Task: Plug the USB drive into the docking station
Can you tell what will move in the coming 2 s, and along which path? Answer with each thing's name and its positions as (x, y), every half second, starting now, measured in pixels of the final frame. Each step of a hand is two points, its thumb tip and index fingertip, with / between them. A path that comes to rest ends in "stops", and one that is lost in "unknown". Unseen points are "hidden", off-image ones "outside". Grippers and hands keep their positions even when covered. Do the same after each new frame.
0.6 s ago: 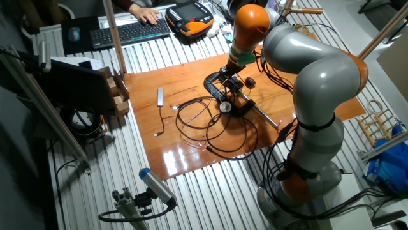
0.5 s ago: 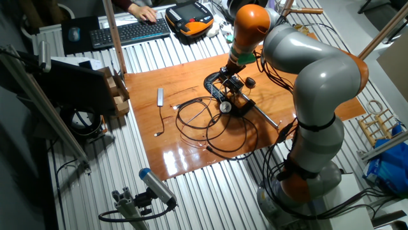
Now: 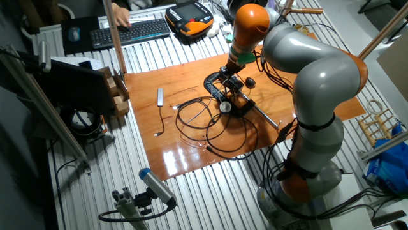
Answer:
human hand: (129, 19)/(131, 26) (137, 22)/(139, 30) (146, 20)/(147, 29) (155, 19)/(155, 27) (162, 17)/(161, 26)

